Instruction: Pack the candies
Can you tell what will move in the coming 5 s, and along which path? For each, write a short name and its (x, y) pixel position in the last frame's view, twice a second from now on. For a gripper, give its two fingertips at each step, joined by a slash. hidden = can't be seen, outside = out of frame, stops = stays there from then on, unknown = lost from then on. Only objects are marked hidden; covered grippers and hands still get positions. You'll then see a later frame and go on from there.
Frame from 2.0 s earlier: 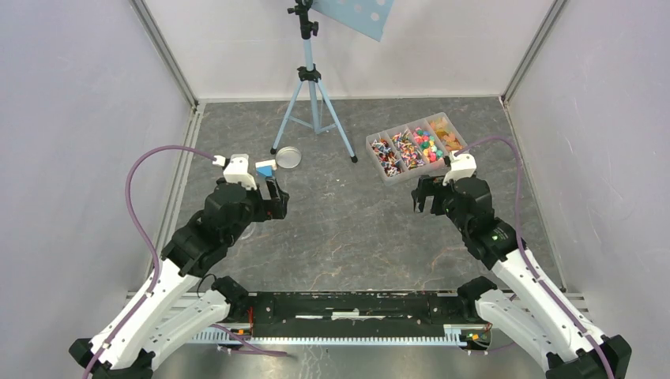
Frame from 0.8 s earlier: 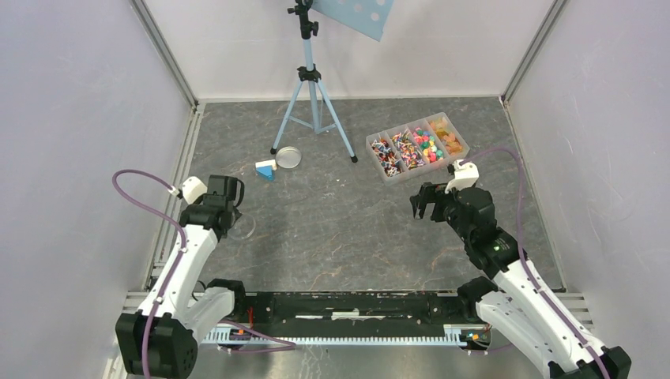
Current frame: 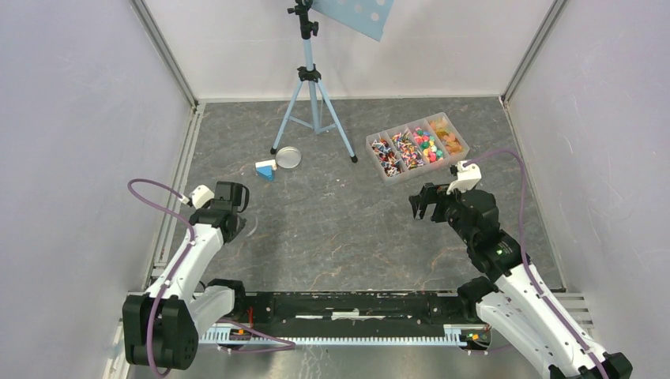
clear round jar: (242, 226) (294, 216) (346, 207) (352, 210) stops
clear plastic scoop: hidden hidden hidden hidden hidden (479, 239) (479, 239) (479, 239) (469, 240) (431, 230) (377, 208)
robot's left gripper: (228, 232)/(232, 228) (263, 217)/(263, 217) (330, 206)/(330, 206) (331, 205)/(355, 205) (298, 170)/(329, 178) (272, 201)/(301, 213) (269, 202)/(298, 215) (269, 202)/(298, 215) (270, 203)/(298, 215) (282, 207)/(304, 226) (316, 198)/(325, 230)
robot's right gripper: (411, 196)/(439, 193) (411, 194)/(440, 191) (425, 188)/(455, 191) (428, 188)/(459, 193) (439, 184)/(473, 184) (448, 207)/(479, 201) (458, 219)/(488, 213) (456, 222)/(485, 216) (449, 218)/(467, 215) (412, 204)/(426, 200) (373, 205)/(379, 199)

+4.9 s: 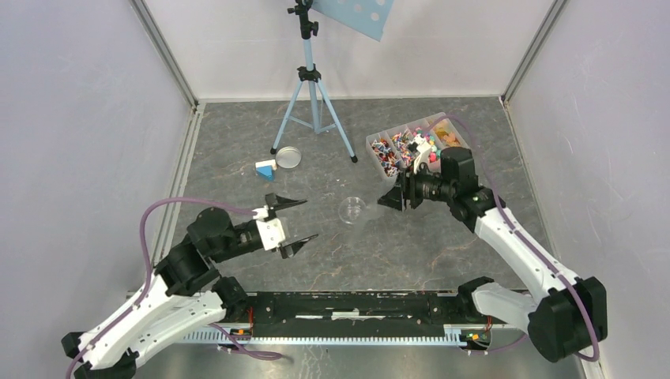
clear plastic scoop: (377, 208) hidden (254, 268) (254, 268) (254, 268) (255, 264) (266, 211) (301, 198) (324, 222) (330, 232) (330, 230)
robot's left gripper: (309, 201)/(319, 232) (323, 174)/(339, 197) (236, 210)/(261, 197) (226, 271)/(238, 248) (236, 277)/(241, 251) (242, 267)/(242, 260) (255, 203)/(258, 196) (304, 184)/(305, 185) (335, 220)/(336, 221) (338, 226)/(338, 225) (336, 229)/(338, 227)
robot's right gripper: (378, 201)/(386, 194) (370, 203)/(378, 197) (380, 194)/(392, 187) (383, 196)/(396, 188) (383, 197)/(395, 188) (383, 196)/(396, 188) (368, 202)/(381, 188) (346, 197)/(353, 176) (350, 213)/(354, 180) (339, 215)/(338, 195) (331, 206)/(331, 203)

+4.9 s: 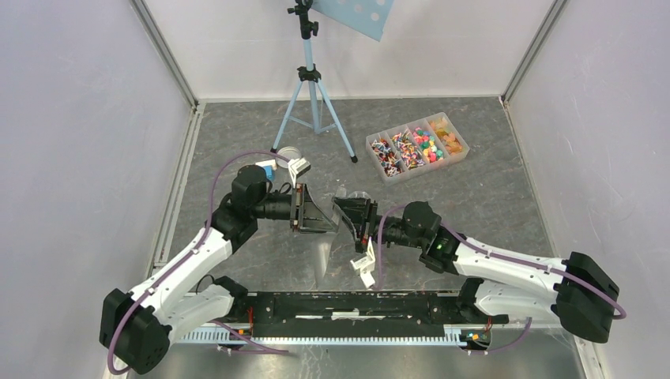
clear plastic scoop: (330, 232) (332, 212) (330, 202) (327, 200) (322, 198) (316, 198) (318, 201) stops
robot's left gripper: (337, 230)/(338, 228) (305, 160)/(323, 165) (285, 167)/(305, 174) (296, 170)/(311, 172) (303, 174)/(307, 174) (295, 180)/(295, 180) (299, 193)/(299, 193) (300, 195)/(300, 195) stops
robot's right gripper: (331, 207)/(331, 203) (333, 210)/(335, 202) (331, 226)/(336, 220) (329, 225)/(335, 221) (331, 226)/(336, 221) (333, 225)/(345, 205) (330, 223)/(341, 198) (327, 215)/(334, 200) (328, 219)/(335, 201) (332, 218)/(338, 203) (335, 218)/(341, 202)

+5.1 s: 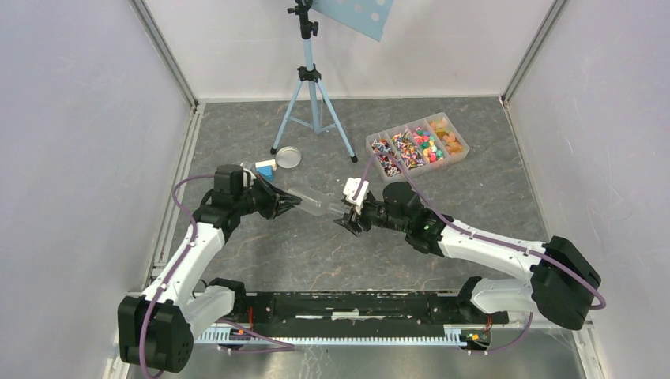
clear plastic scoop: (318, 204) (318, 206) (321, 203) (321, 199) (322, 199) (328, 194) (337, 186) hidden hidden hidden hidden
robot's left gripper: (300, 199)/(300, 199) (300, 201)/(300, 201) (302, 199)/(302, 199) (301, 196)/(301, 196) (302, 197)/(302, 197) (301, 198)/(301, 198) (290, 195)/(302, 177) (265, 192)/(289, 189) (265, 207)/(290, 206) stops
robot's right gripper: (335, 220)/(341, 201) (338, 217)/(340, 209) (342, 216)/(345, 208) (345, 221)/(352, 204) (342, 220)/(347, 203) (341, 213)/(344, 205) (361, 191)/(366, 184) (403, 158)/(410, 152) (423, 164)/(430, 159) (411, 168)/(418, 163) (404, 169)/(410, 164)

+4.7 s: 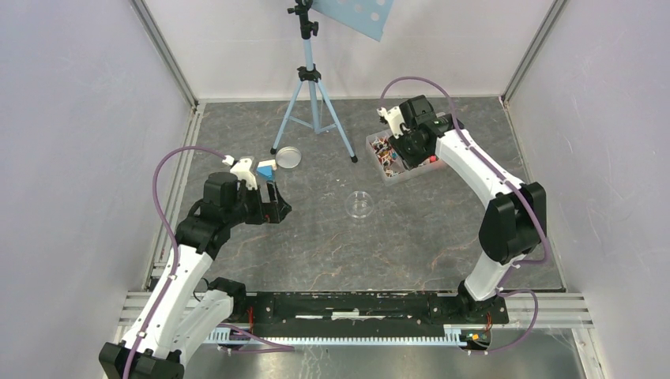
clear plastic scoop: hidden hidden (403, 155) (405, 158) (406, 160) (405, 162) (398, 169) (383, 183) (381, 203) (382, 210) (381, 209)
small bunch of lollipops: hidden hidden hidden (402, 150) (401, 151) (399, 154) (391, 161) (376, 179) (374, 201) (372, 208) (360, 208)
robot's right gripper: (406, 166)/(412, 162) (403, 173)/(410, 169) (406, 181)/(412, 177) (410, 184)/(417, 181) (416, 184)/(423, 181) (418, 188)/(424, 184) (415, 187)/(421, 182) (401, 200)/(406, 193) (403, 217)/(407, 210) (409, 223)/(413, 215) (409, 223)/(413, 216)

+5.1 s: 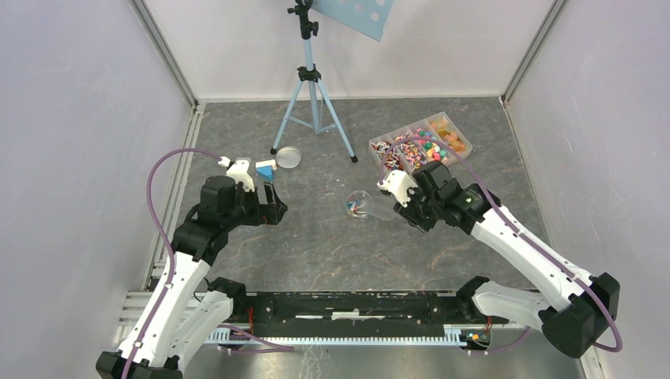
clear plastic scoop: (381, 208) (381, 203) (392, 177) hidden hidden hidden hidden (398, 155) (397, 155) (399, 157) (405, 160)
robot's right gripper: (409, 223)/(413, 216) (409, 218)/(413, 211) (415, 195)/(421, 188) (425, 179)/(432, 173) (421, 177)/(427, 171) (416, 177)/(422, 172) (414, 184)/(420, 180) (413, 186)/(419, 182) (410, 183)/(416, 180) (412, 189)/(419, 185) (416, 188)/(423, 185)

